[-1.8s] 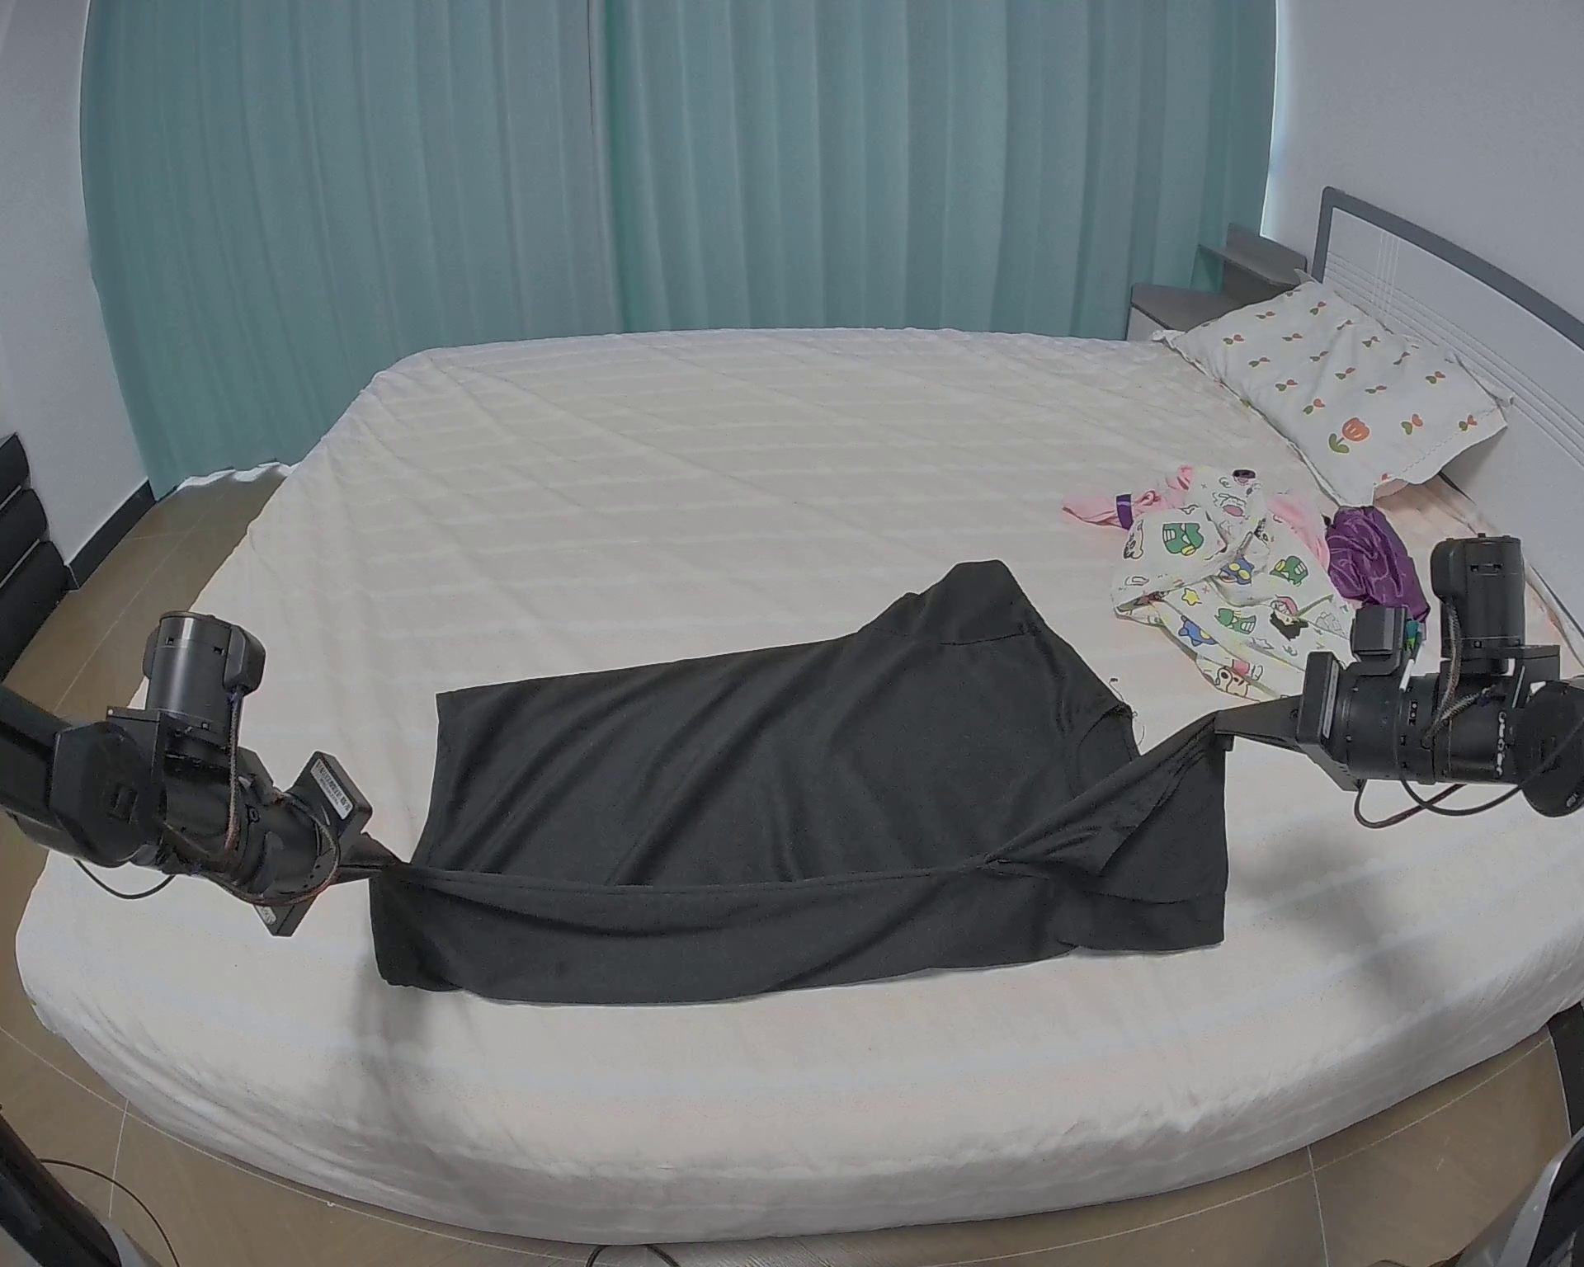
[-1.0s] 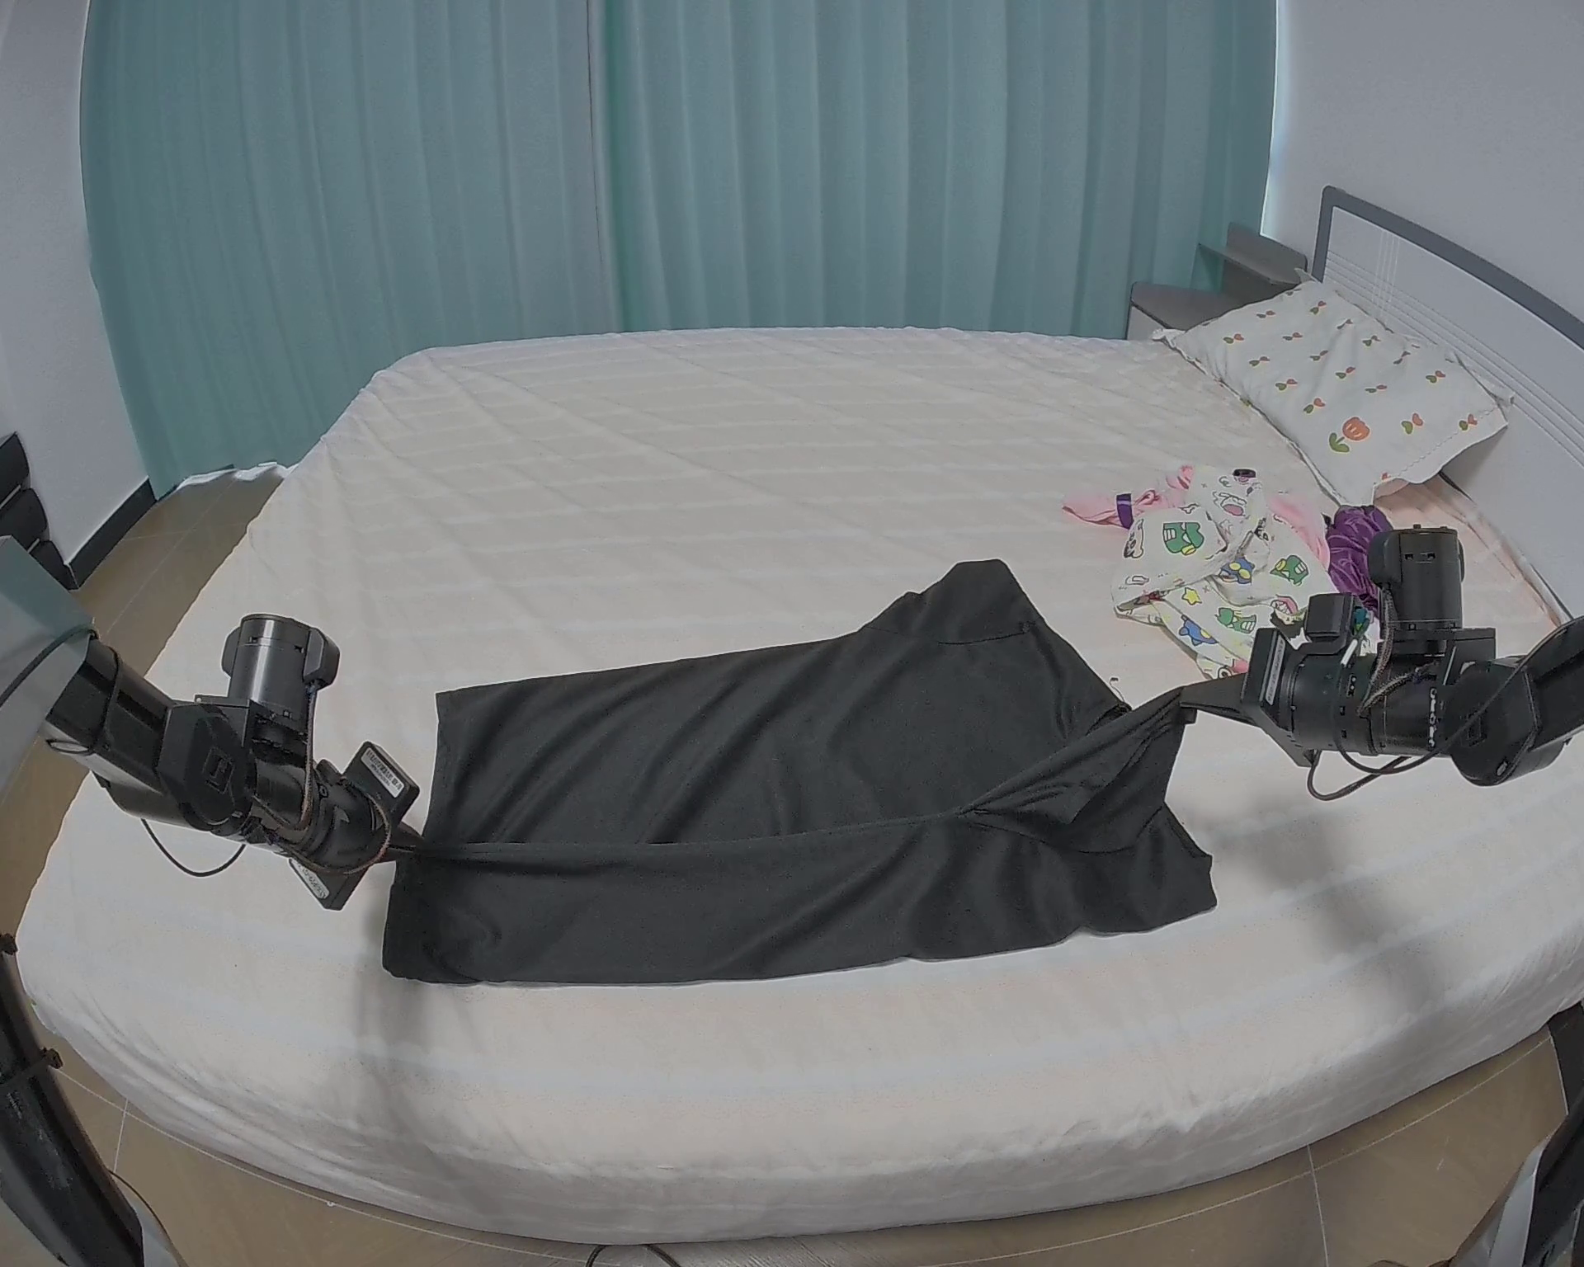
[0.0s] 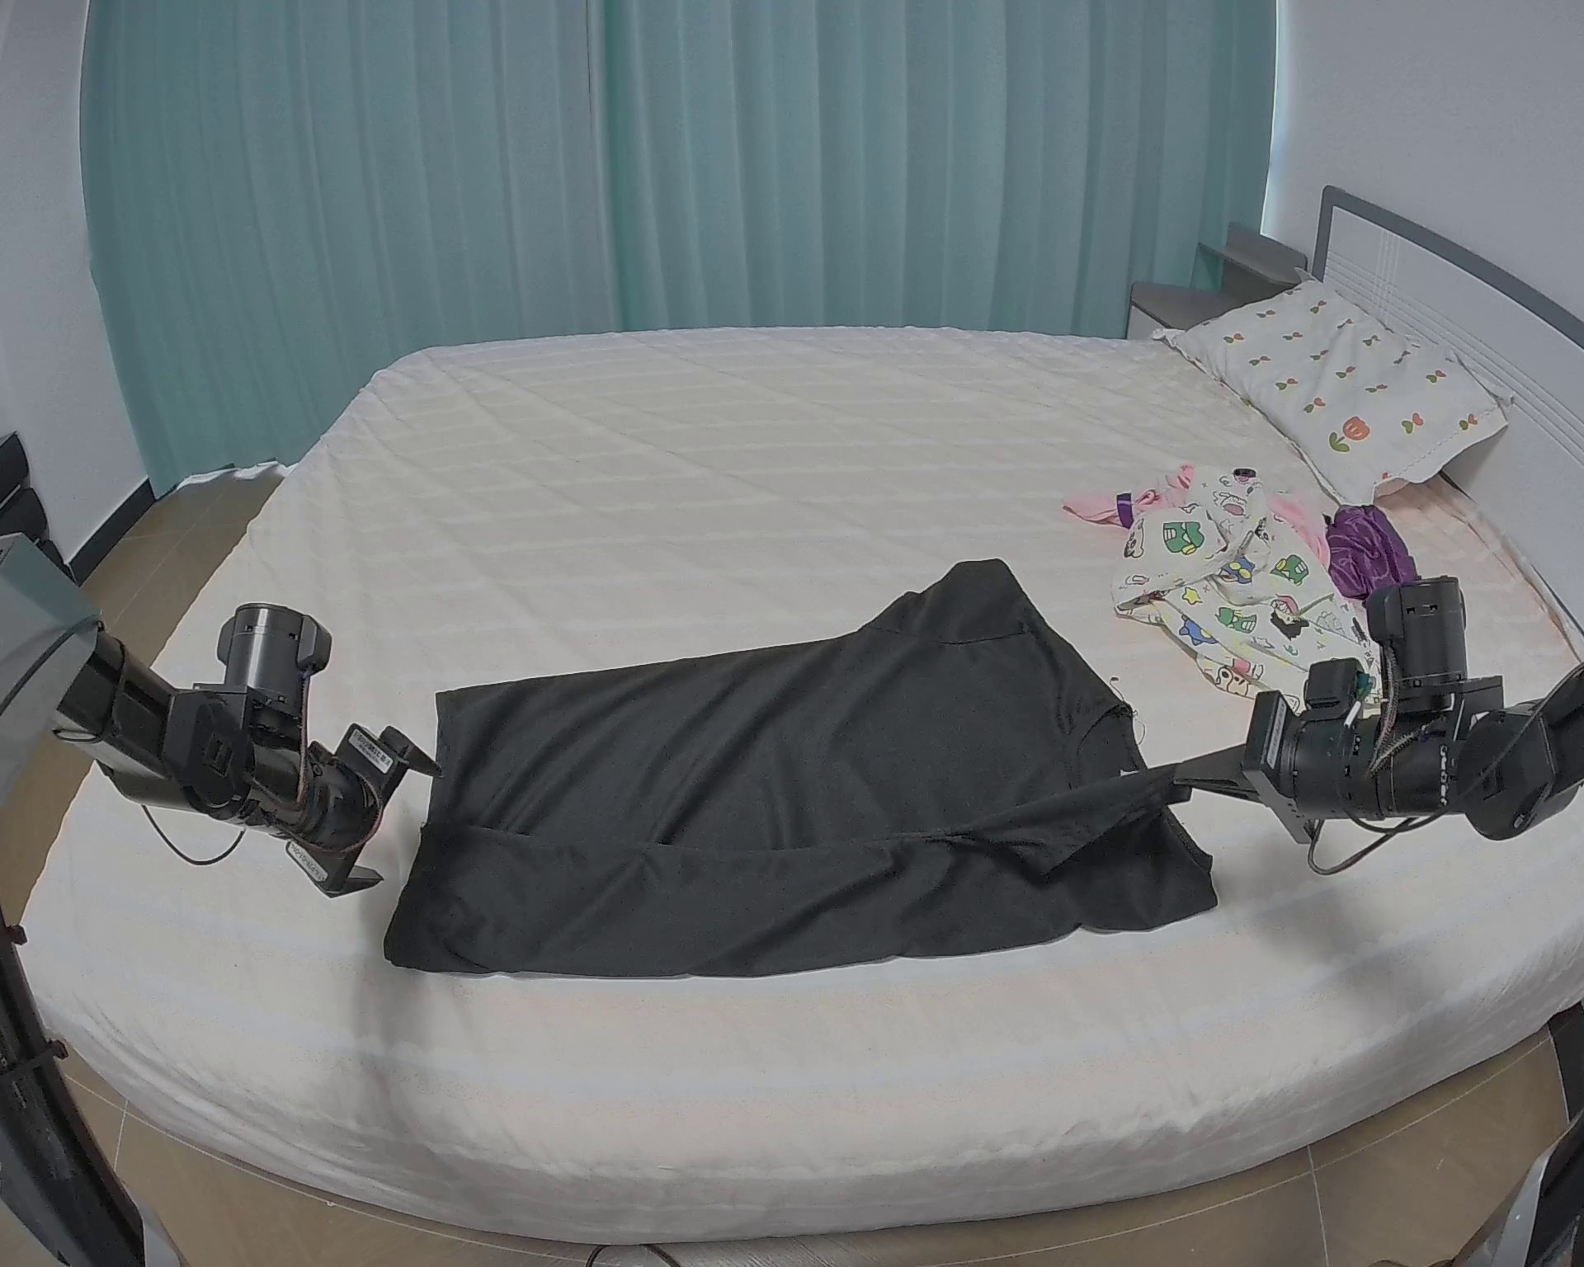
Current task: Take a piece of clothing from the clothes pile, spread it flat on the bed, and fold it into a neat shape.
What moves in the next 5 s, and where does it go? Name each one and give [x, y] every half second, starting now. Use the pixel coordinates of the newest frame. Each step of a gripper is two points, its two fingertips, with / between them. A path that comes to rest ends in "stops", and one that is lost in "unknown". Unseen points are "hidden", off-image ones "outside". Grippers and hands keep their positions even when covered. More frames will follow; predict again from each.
black T-shirt: [822, 797] [822, 797] [823, 816] [824, 849] [824, 863] stops
robot's left gripper: [381, 874]/[438, 775] [357, 902]/[415, 798] [366, 902]/[421, 792] [377, 916]/[434, 806] [381, 928]/[461, 851] [412, 918]/[498, 877] [404, 918]/[488, 877] [426, 904]/[430, 901] stops
robot's right gripper: [1181, 764]/[1184, 768] [1160, 833]/[1226, 878] [1179, 785]/[1233, 858] [1176, 817]/[1227, 888] [1171, 833]/[1222, 902] [1166, 843]/[1219, 911] [1161, 849]/[1215, 916] [1160, 824]/[1214, 885] [1128, 844]/[1195, 867] [1123, 859]/[1172, 875] [1161, 846]/[1164, 848]

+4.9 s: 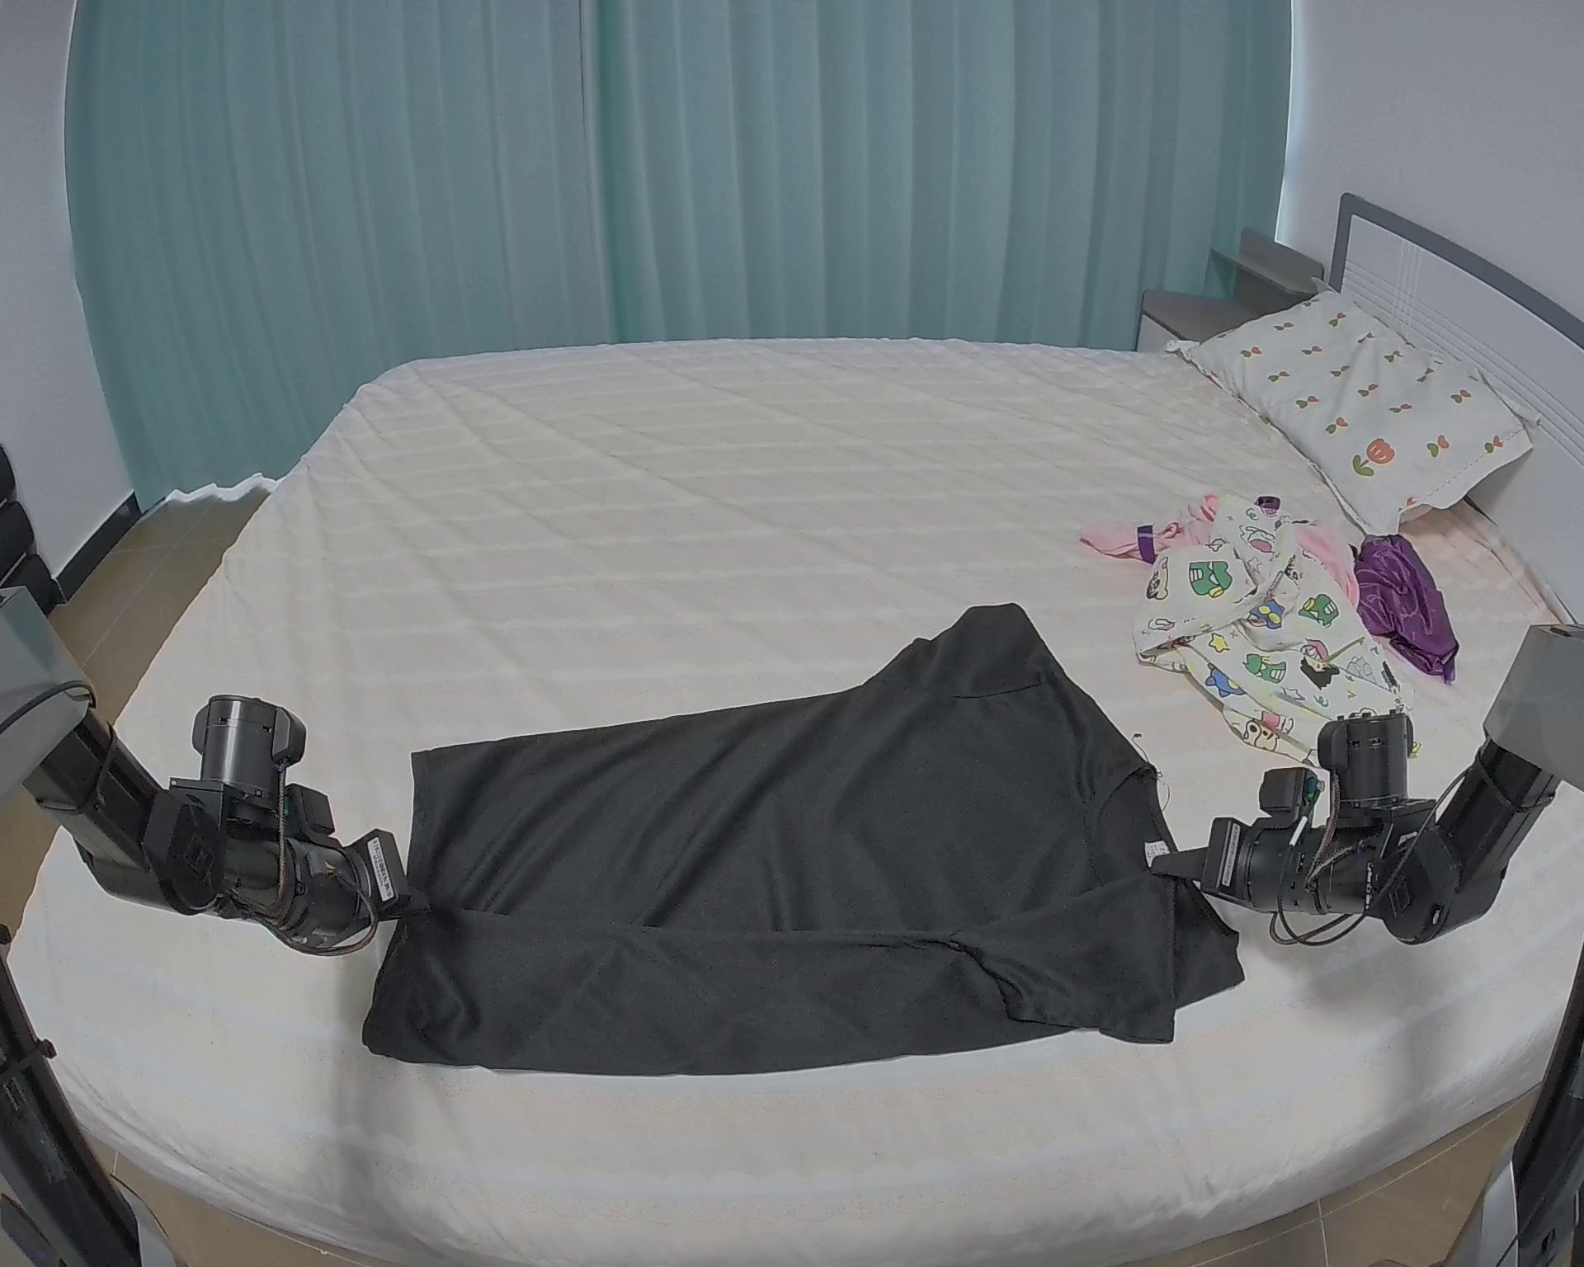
robot's left gripper: [421, 907]/[426, 904] [420, 907]/[424, 904] [397, 889]/[401, 885] [369, 916]/[374, 913] [338, 949]/[343, 946] [323, 966]/[327, 962] [346, 945]/[350, 941] [377, 910]/[381, 906] [402, 919]/[407, 915] [389, 944]/[441, 888] [367, 929]/[416, 831]
robot's right gripper: [1157, 857]/[1161, 858] [1165, 799]/[1168, 800] [1172, 804]/[1175, 806] [1211, 805]/[1213, 807] [1263, 839]/[1265, 841] [1291, 851]/[1293, 852] [1250, 810]/[1252, 812] [1199, 796]/[1201, 798] [1169, 804]/[1172, 806] [1139, 792]/[1177, 822] [1163, 774]/[1207, 855]

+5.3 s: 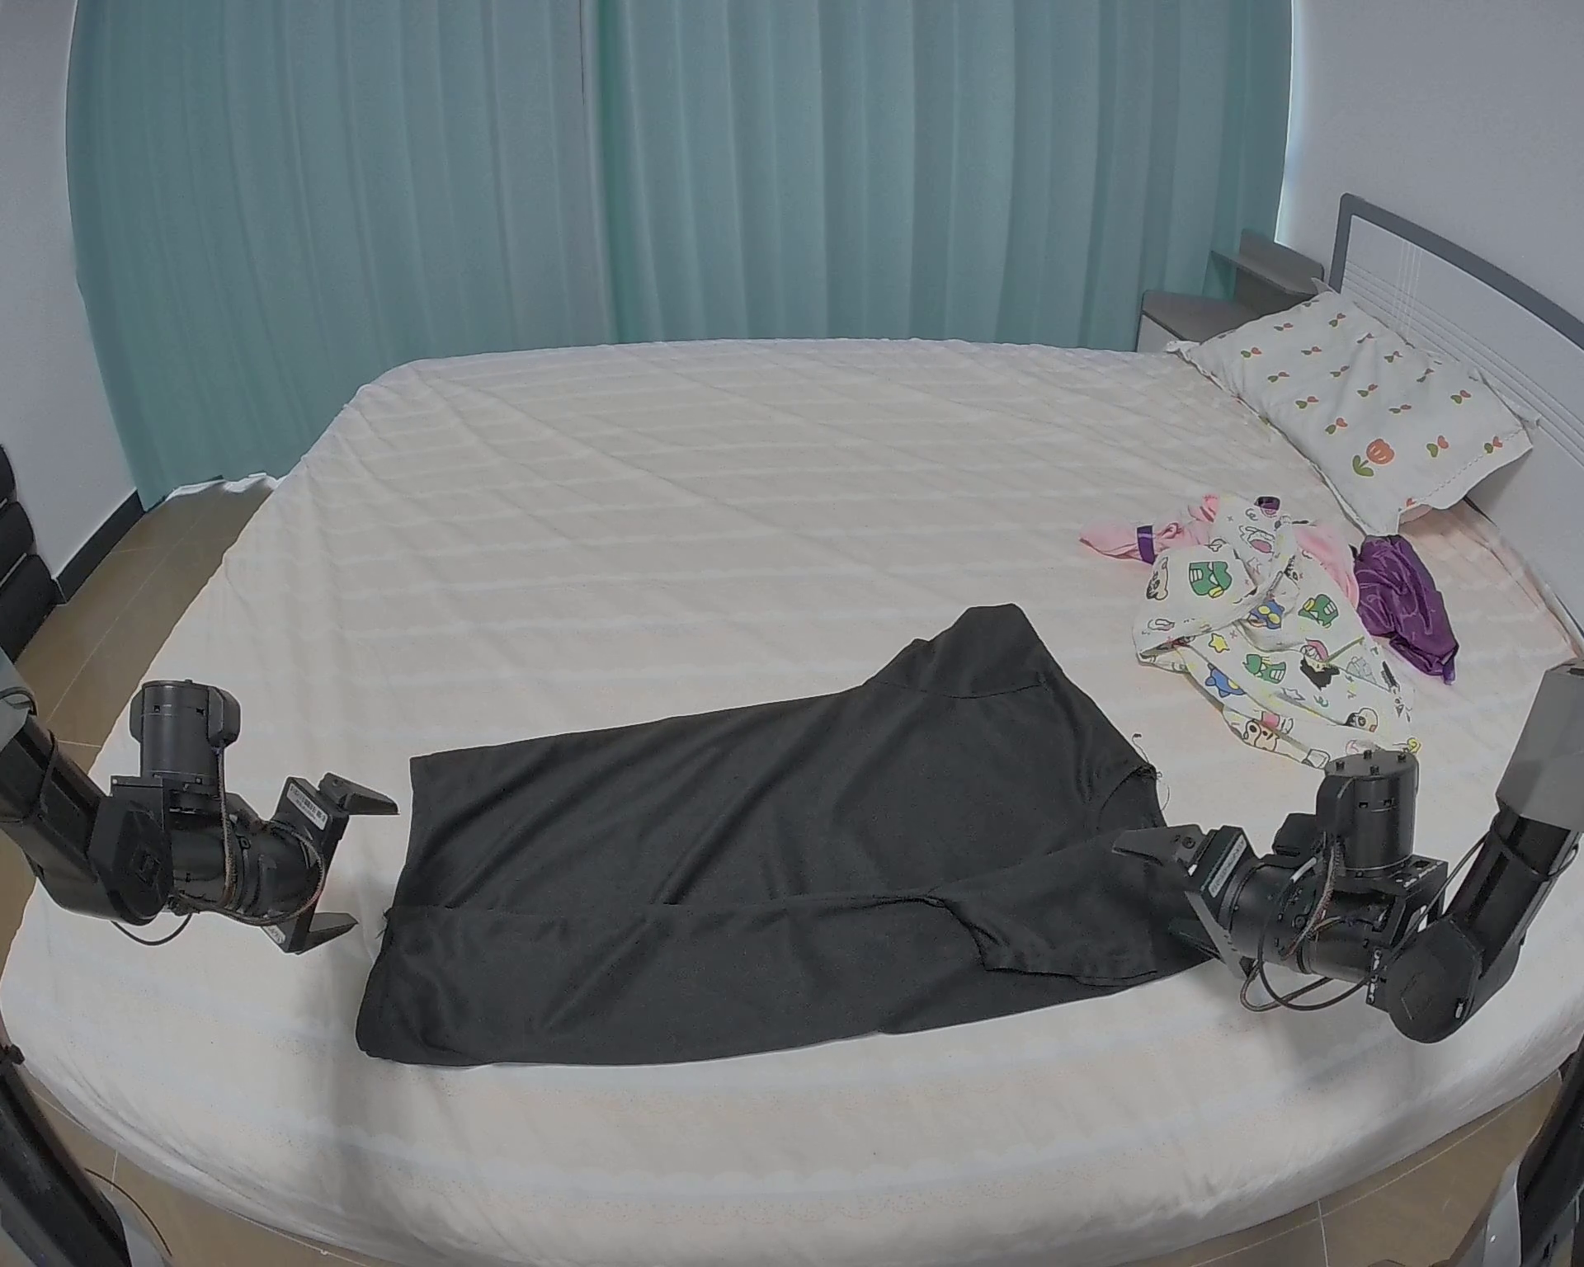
black T-shirt: [817, 861] [817, 861] [817, 861] [817, 861] [819, 861] [819, 865] [819, 876] [820, 885] stops
robot's left gripper: [354, 917]/[394, 810] [352, 918]/[393, 811] [352, 919]/[393, 812] [352, 920]/[393, 813] [353, 922]/[394, 816] [353, 919]/[394, 812] [351, 917]/[392, 810] [347, 853]/[391, 747] [377, 815]/[439, 733] [415, 811]/[455, 763] [411, 770]/[415, 765]
robot's right gripper: [1126, 834]/[1177, 914] [1107, 869]/[1161, 945] [1123, 922]/[1136, 938] [1158, 928]/[1161, 931] [1178, 930]/[1181, 933] [1162, 896]/[1209, 947] [1180, 862]/[1234, 931] [1181, 862]/[1236, 929] [1179, 867]/[1235, 934] stops

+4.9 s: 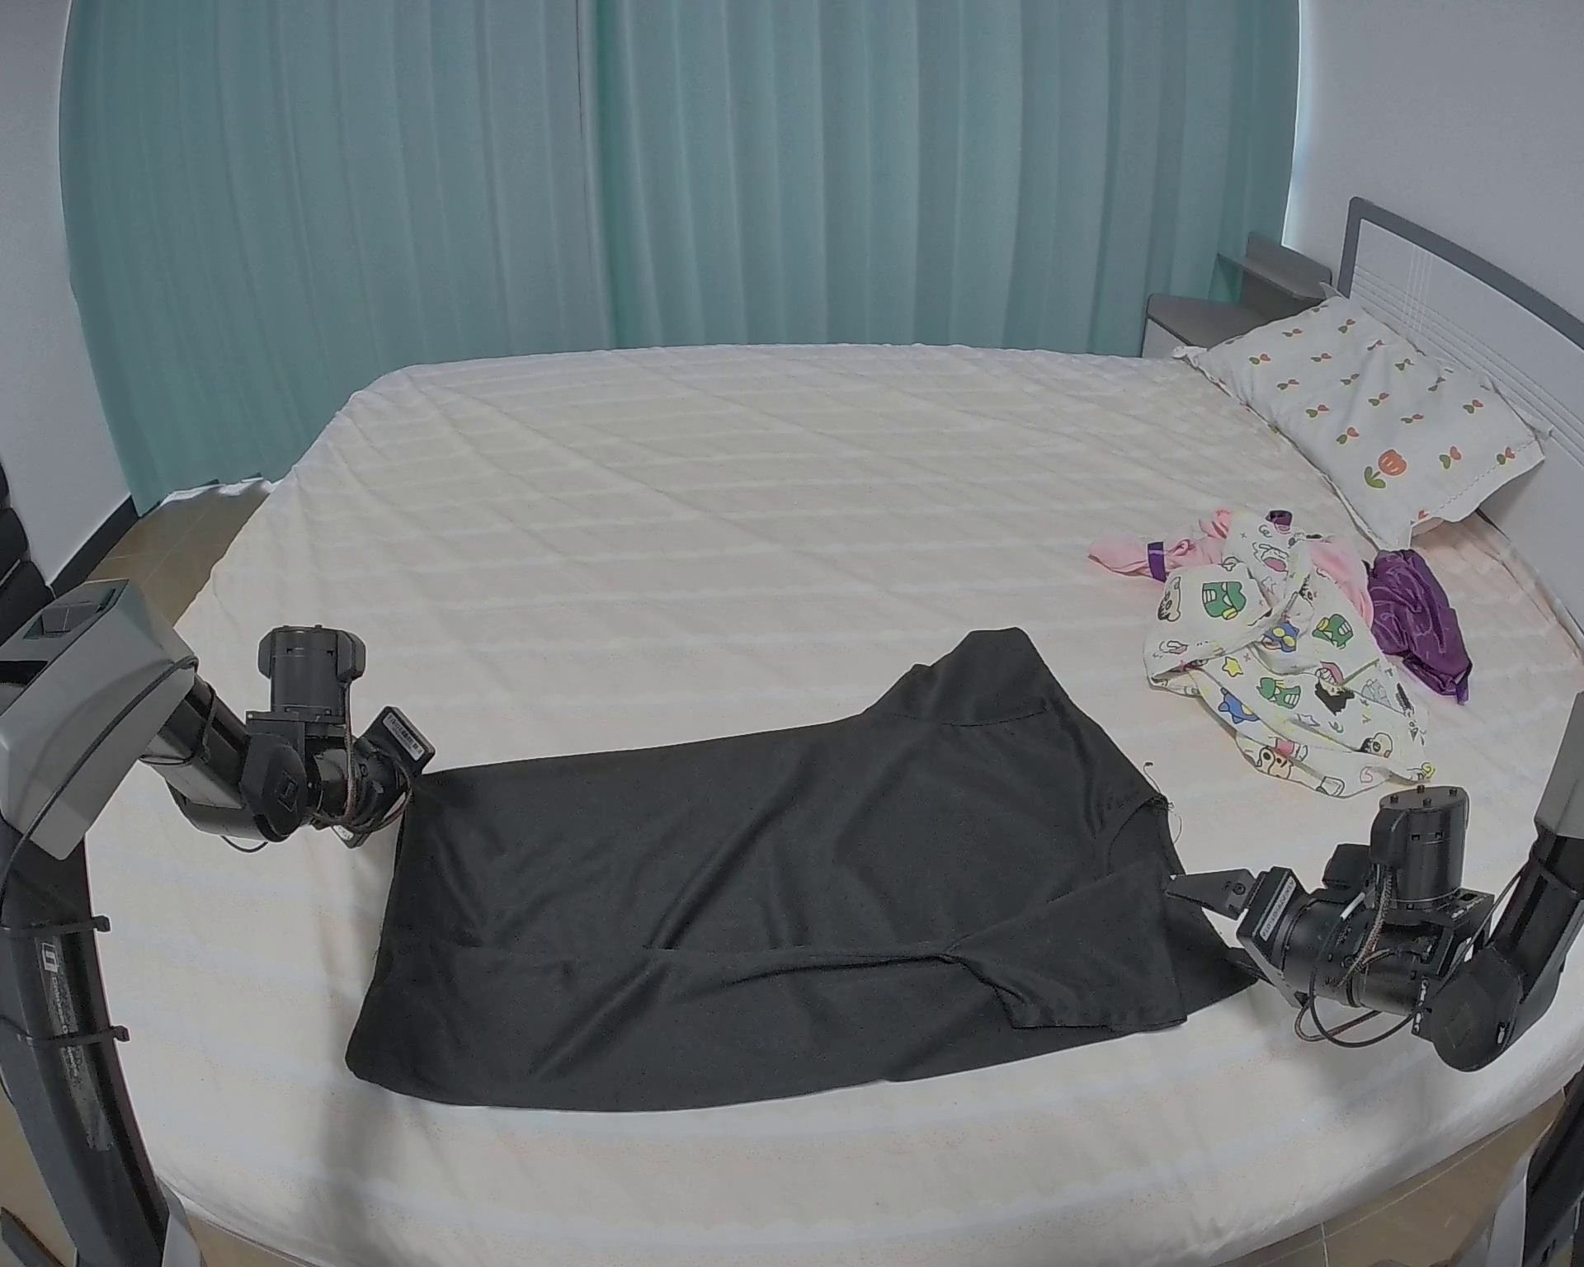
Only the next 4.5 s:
black T-shirt: [819, 893] [817, 891] [817, 891] [817, 892] [816, 892] [814, 891] [800, 885] [785, 878] stops
robot's left gripper: [413, 776]/[417, 772] [408, 766]/[412, 761] [411, 766]/[415, 761] [425, 766]/[429, 761] [436, 757]/[440, 752] [428, 758]/[432, 753] [380, 737]/[384, 732] [343, 727]/[347, 721] [361, 727]/[365, 721] [357, 730]/[361, 725]
robot's right gripper: [1177, 880]/[1233, 946] [1170, 801]/[1228, 865] [1091, 670]/[1164, 710] [1026, 681]/[1102, 701] [1006, 671]/[1080, 693] [1050, 679]/[1054, 681] [1081, 648]/[1085, 650] [1100, 638]/[1104, 640] [1129, 625]/[1133, 628] [1130, 643]/[1134, 645]

